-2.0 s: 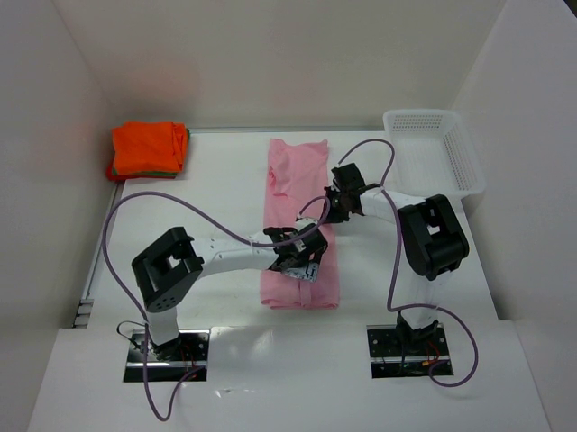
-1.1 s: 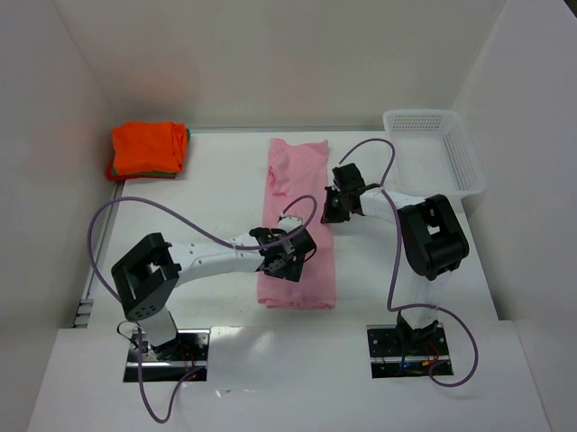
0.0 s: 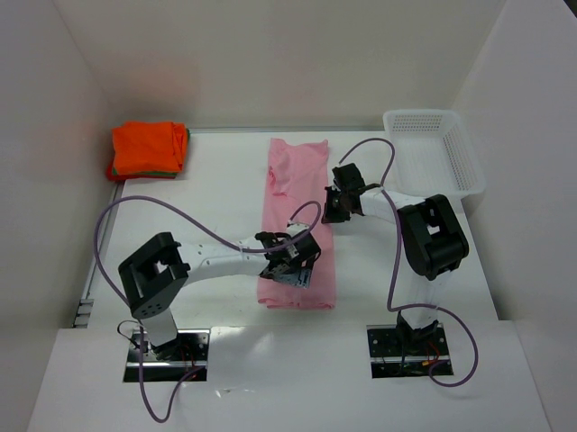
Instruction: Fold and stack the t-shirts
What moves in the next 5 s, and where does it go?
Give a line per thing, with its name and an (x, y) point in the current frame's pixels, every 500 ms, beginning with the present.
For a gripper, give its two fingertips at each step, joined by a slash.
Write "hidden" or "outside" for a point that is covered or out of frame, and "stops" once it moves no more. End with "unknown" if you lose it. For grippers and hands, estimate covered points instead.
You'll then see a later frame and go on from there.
robot's left gripper: (276, 277)/(302, 284) (265, 279)/(291, 286) (255, 287)/(281, 293) (255, 298)/(282, 304) (255, 305)/(281, 311) (267, 275)/(292, 278) (299, 280)/(299, 280) (314, 290)/(314, 290) (306, 292)/(306, 292) (306, 293)/(306, 293) (301, 293)/(301, 293)
robot's right gripper: (322, 221)/(322, 221) (322, 221)/(322, 221) (322, 221)/(322, 221) (322, 221)/(322, 221) (322, 221)/(322, 221) (318, 204)/(319, 204) (294, 196)/(294, 196) (286, 215)/(286, 215) (283, 214)/(283, 214) stops

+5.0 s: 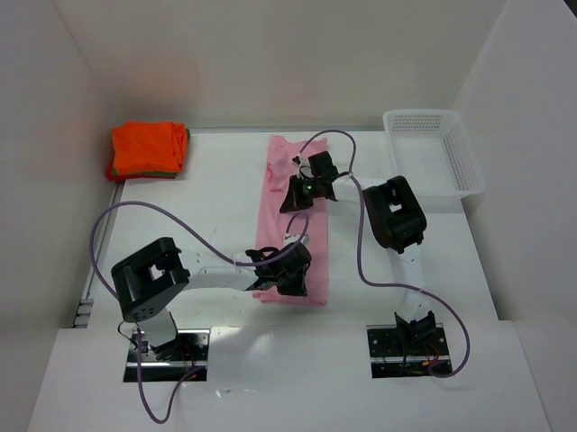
robot's left gripper: (306, 293)/(306, 293) (285, 251)/(306, 252) (242, 264)/(269, 264) (242, 265)/(265, 263) (244, 271)/(267, 270) (242, 280)/(264, 278) (241, 286)/(263, 283) (250, 291)/(268, 288) (260, 293)/(265, 291) (264, 291)/(264, 291) (261, 252)/(261, 252)
robot's right gripper: (281, 211)/(281, 211) (279, 185)/(296, 185) (315, 211)/(336, 215) (321, 261)/(339, 269) (321, 290)/(335, 296) (321, 292)/(330, 296) (327, 292)/(327, 292) (330, 288)/(330, 288) (330, 288)/(330, 288) (329, 289)/(329, 289) (325, 250)/(325, 250)

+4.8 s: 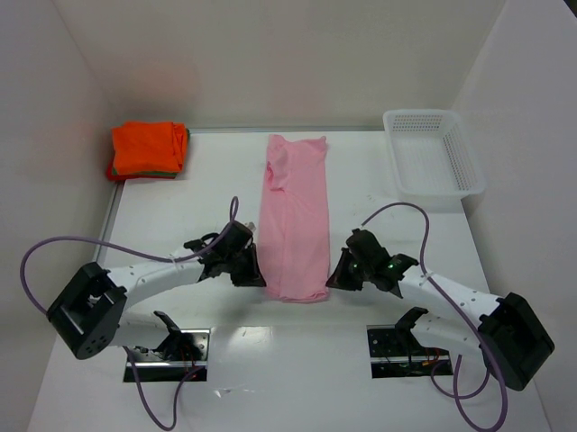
pink t-shirt: (294, 220) (294, 201) (294, 193) (295, 189) (295, 188) stops
robot's left gripper: (265, 284)/(265, 284) (259, 244)/(259, 244) (266, 213)/(266, 213) (267, 200)/(267, 200) (270, 196)/(270, 196) (260, 192)/(273, 189) (252, 176)/(262, 174) (280, 209)/(280, 209) (285, 205)/(285, 205) (280, 195)/(280, 195) (275, 188)/(277, 187)
robot's right gripper: (327, 284)/(327, 284) (329, 237)/(329, 237) (327, 211)/(327, 211) (319, 187)/(319, 187) (324, 187)/(324, 187) (314, 180)/(326, 185) (324, 167)/(325, 168) (304, 206)/(304, 206) (302, 208)/(302, 208) (310, 191)/(310, 191) (311, 188)/(311, 188)

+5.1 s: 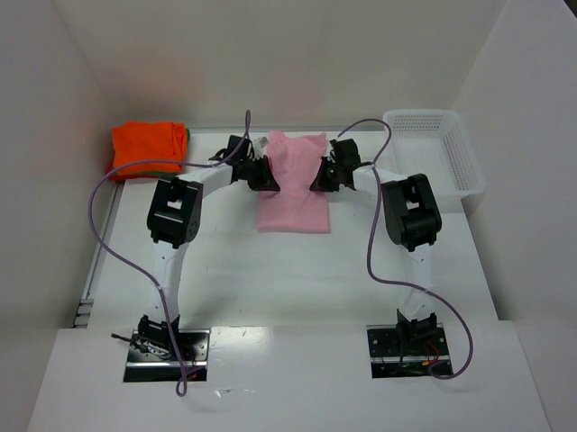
pink t-shirt: (295, 184) (293, 183) (293, 183) (293, 183) (293, 183) (293, 183) (293, 183) (293, 183) (294, 185) (294, 192) (292, 205)
robot's left gripper: (279, 189)/(279, 189) (269, 186)/(275, 184) (244, 172)/(263, 169) (244, 228)/(264, 225) (248, 221)/(266, 218) (255, 220)/(266, 217) (254, 222)/(270, 219) (255, 232)/(266, 229) (266, 231)/(267, 231) (265, 242)/(265, 242) (259, 248)/(259, 248)
robot's right gripper: (311, 188)/(311, 188) (312, 187)/(312, 187) (311, 156)/(327, 159) (323, 224)/(343, 230) (322, 221)/(337, 226) (317, 224)/(326, 227) (320, 227)/(320, 227) (322, 227)/(322, 227) (323, 228)/(323, 228) (329, 233)/(329, 233) (319, 246)/(319, 246)

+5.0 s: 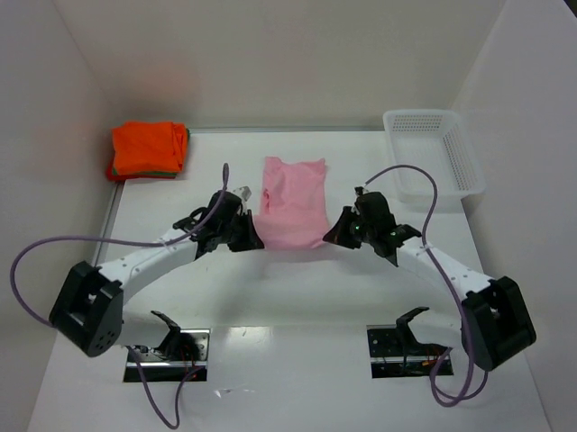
pink t-shirt: (292, 206) (289, 218) (289, 223) (290, 217) (287, 209) (286, 208) (286, 208) (286, 206) (286, 204) stops
robot's left gripper: (263, 246)/(263, 246) (256, 234)/(256, 234) (261, 214)/(261, 214) (259, 208)/(259, 208) (246, 197)/(254, 193) (251, 169)/(252, 169) (273, 194)/(273, 194) (269, 195)/(269, 195) (266, 190)/(266, 190) (263, 189)/(263, 189) (257, 188)/(257, 188)
robot's right gripper: (324, 238)/(324, 238) (323, 229)/(323, 229) (328, 206)/(328, 206) (320, 191)/(320, 191) (305, 178)/(319, 184) (308, 164)/(308, 164) (296, 189)/(296, 189) (294, 181)/(294, 181) (296, 176)/(296, 176) (295, 172)/(295, 172) (296, 169)/(296, 169)

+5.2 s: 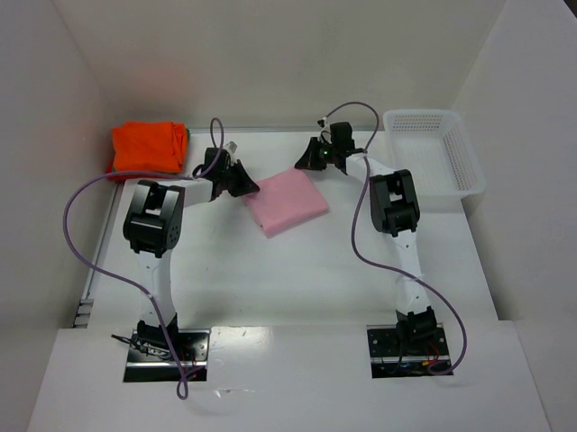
pink t-shirt: (286, 201) (285, 201) (285, 201) (285, 201) (285, 201) (285, 201) (285, 201) (285, 201) (285, 200) (277, 195) (244, 177)
robot's left gripper: (258, 188)/(258, 188) (244, 184)/(256, 178) (229, 195)/(249, 185) (231, 217)/(248, 202) (245, 224)/(261, 207) (251, 215)/(266, 198) (260, 212)/(274, 194) (261, 212)/(272, 195) (265, 209)/(265, 209) (243, 179)/(243, 179) (211, 172)/(211, 172)
robot's right gripper: (296, 166)/(296, 166) (296, 163)/(296, 163) (301, 149)/(315, 151) (300, 180)/(321, 180) (308, 174)/(315, 173) (311, 187)/(313, 187) (309, 189)/(311, 189) (307, 190)/(310, 189) (306, 190)/(308, 190) (295, 182)/(319, 179) (312, 138)/(340, 137)

